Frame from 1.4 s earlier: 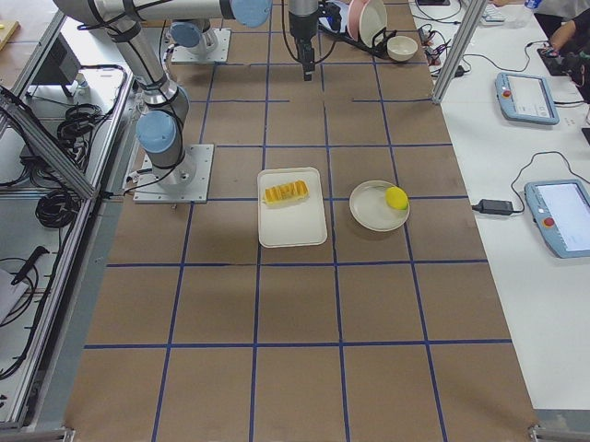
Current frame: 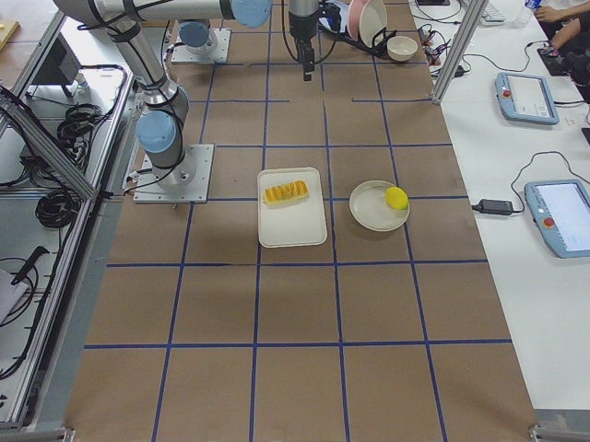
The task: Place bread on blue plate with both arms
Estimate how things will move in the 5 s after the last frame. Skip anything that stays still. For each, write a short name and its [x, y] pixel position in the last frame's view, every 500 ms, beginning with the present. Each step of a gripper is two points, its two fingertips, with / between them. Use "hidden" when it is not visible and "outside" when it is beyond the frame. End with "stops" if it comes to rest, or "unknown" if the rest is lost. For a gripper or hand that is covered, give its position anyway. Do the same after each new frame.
ridged yellow bread: [286, 192] [286, 192] [286, 192] [286, 192] [286, 192] [286, 192] [286, 192] [286, 192] [289, 160] [292, 128] [287, 99]
robot's left gripper: outside outside outside outside outside/[339, 5] [342, 4]/[339, 8] [341, 9]/[338, 13] [339, 12]/[338, 14] [339, 7]/[339, 7] [334, 3]/[333, 3] outside
robot's right gripper: [302, 63]/[307, 81] [302, 76]/[306, 94] [294, 143]/[300, 163] [291, 173]/[296, 194] [292, 180]/[297, 200] [288, 180]/[292, 201] [288, 182]/[293, 201] [290, 190]/[291, 194] [291, 172]/[292, 175] [293, 133]/[294, 135] [297, 82]/[297, 84]

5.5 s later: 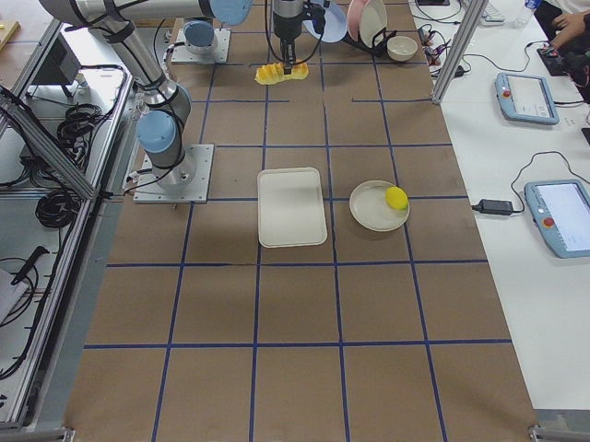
ridged yellow bread: [281, 73] [281, 74] [282, 75] [283, 76] [286, 78] [290, 80] [303, 76] [318, 83] [323, 88] [326, 90] [327, 94]
blue plate: [325, 21] [331, 39] [334, 59] [330, 81] [329, 89] [327, 96] stops
robot's left gripper: [325, 10]/[325, 10] [335, 28]/[335, 28] [336, 51]/[336, 51] [330, 70]/[331, 70] [329, 78]/[329, 78] [332, 60]/[333, 65] [328, 18]/[330, 28] outside stops
robot's right gripper: [287, 72]/[288, 74] [287, 73]/[287, 75] [287, 74]/[288, 76] [288, 75]/[288, 77] [289, 77]/[289, 79] [294, 80]/[294, 82] [309, 74]/[310, 76] [321, 86]/[321, 88] [326, 89]/[326, 90] [328, 89]/[329, 90] [327, 91]/[329, 96]

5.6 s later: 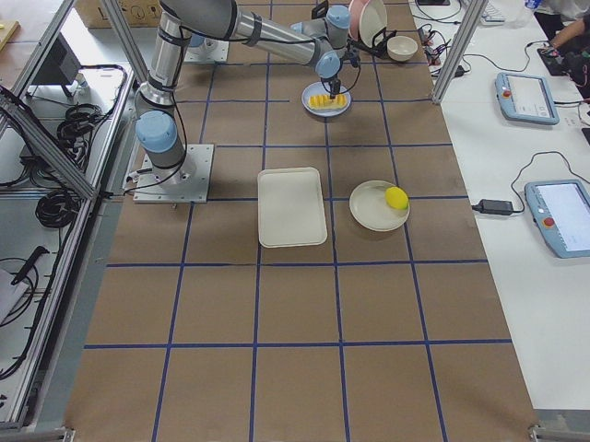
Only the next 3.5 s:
robot's right gripper: [326, 82]/[332, 97] [340, 72]/[346, 87] [338, 70]/[342, 87] [303, 55]/[306, 74] [292, 51]/[295, 69] stops

